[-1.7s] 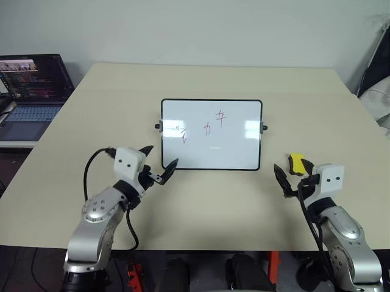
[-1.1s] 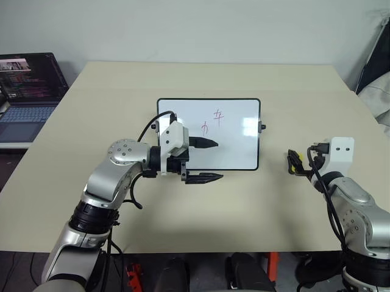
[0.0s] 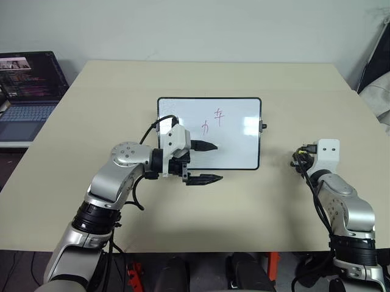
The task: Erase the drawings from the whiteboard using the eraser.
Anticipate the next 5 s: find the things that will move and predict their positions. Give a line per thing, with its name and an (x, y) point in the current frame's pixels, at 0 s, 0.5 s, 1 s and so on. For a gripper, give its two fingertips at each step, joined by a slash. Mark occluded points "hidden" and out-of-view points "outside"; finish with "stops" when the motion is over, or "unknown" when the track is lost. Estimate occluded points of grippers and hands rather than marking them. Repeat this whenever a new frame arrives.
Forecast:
yellow and black eraser: (301, 161) (304, 162) (304, 162) (307, 162) (294, 154) (242, 123) (225, 110) (223, 108) (222, 109) (223, 113) (220, 127)
left gripper: (218, 148)/(223, 177) (218, 149)/(224, 178) (219, 150)/(224, 179) (218, 151)/(224, 180) (207, 148)/(218, 175) (188, 130)/(205, 151) (184, 127)/(202, 145) (183, 130)/(200, 149) (184, 131)/(201, 150) stops
right gripper: (293, 156)/(315, 153) (289, 152)/(316, 151) (290, 155)/(315, 155) (296, 156)/(313, 155) (283, 150)/(298, 147) (228, 122)/(243, 114) (216, 112)/(229, 105) (214, 109)/(227, 102) (213, 111)/(226, 104) (215, 115)/(228, 108) (212, 129)/(225, 121)

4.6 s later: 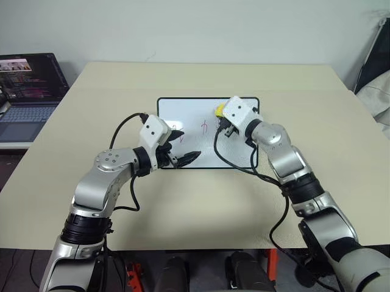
yellow and black eraser: (224, 114) (219, 130) (225, 117) (220, 133) (227, 114) (223, 129) (230, 151) (220, 137) (208, 120) (215, 119) (217, 128)
left gripper: (185, 133)/(202, 152) (185, 133)/(202, 152) (185, 133)/(202, 152) (186, 133)/(202, 153) (184, 135)/(201, 154) (183, 136)/(199, 155) (156, 142)/(177, 155) (158, 143)/(180, 157) (165, 142)/(186, 158) (166, 142)/(186, 158) (162, 141)/(183, 157)
right gripper: (216, 116)/(229, 109) (211, 132)/(224, 123) (217, 119)/(229, 111) (212, 135)/(224, 127) (218, 116)/(231, 108) (214, 131)/(227, 123) (214, 150)/(227, 141) (206, 137)/(218, 128) (199, 121)/(210, 111) (206, 120)/(217, 111) (208, 130)/(219, 121)

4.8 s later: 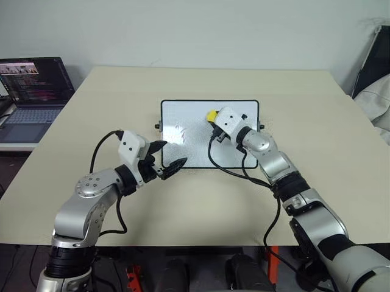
yellow and black eraser: (216, 119) (218, 142) (224, 156) (215, 157) (204, 149) (193, 139) (184, 129) (180, 134) (176, 138) (180, 133) (187, 131)
left gripper: (168, 142)/(188, 158) (155, 141)/(175, 155) (135, 147)/(158, 157) (133, 146)/(157, 156) (137, 145)/(160, 157) (143, 145)/(165, 158) (149, 146)/(169, 160) stops
right gripper: (208, 121)/(219, 112) (208, 144)/(218, 134) (208, 158)/(220, 147) (199, 159)/(210, 147) (191, 152)/(200, 140) (183, 143)/(190, 131) (177, 134)/(182, 122) (174, 139)/(178, 126) (170, 144)/(173, 131) (175, 138)/(178, 125) (182, 136)/(185, 123)

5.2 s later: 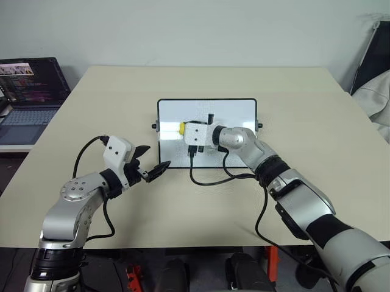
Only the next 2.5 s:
yellow and black eraser: (190, 130) (190, 141) (250, 124) (294, 160) (296, 170) (296, 170)
left gripper: (151, 147)/(171, 161) (151, 147)/(171, 161) (183, 141)/(200, 162) (246, 154)/(253, 183) (259, 159)/(263, 190) (210, 148)/(222, 172)
right gripper: (185, 135)/(188, 122) (184, 147)/(186, 134) (238, 123)/(252, 116) (283, 156)/(298, 151) (286, 164)/(301, 159) (279, 143)/(308, 139)

